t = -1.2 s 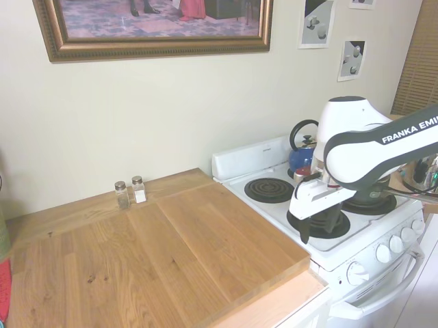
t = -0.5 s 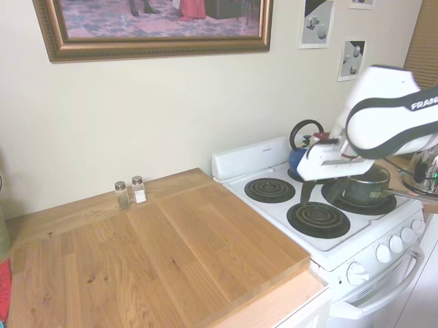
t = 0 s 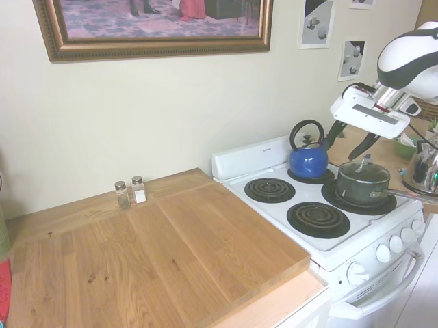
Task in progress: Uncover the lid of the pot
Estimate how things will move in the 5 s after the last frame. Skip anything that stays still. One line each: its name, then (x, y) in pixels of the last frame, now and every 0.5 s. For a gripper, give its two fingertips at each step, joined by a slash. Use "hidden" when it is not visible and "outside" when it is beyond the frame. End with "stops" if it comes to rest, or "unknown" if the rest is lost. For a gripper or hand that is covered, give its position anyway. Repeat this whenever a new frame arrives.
glass pot lid: (364, 171) (364, 171) (364, 171) (364, 171) (363, 170) (363, 169) (358, 158) (325, 159) (286, 184) (256, 219) (246, 232)
robot gripper: (324, 150)/(350, 159) (349, 148)/(375, 159) (352, 147)/(378, 158) (349, 154)/(370, 162) (354, 158)/(366, 162) (359, 159)/(364, 161) (356, 147)/(361, 147) (323, 145)/(328, 146) (284, 171)/(288, 170) (254, 207)/(258, 206) (247, 221)/(251, 219)

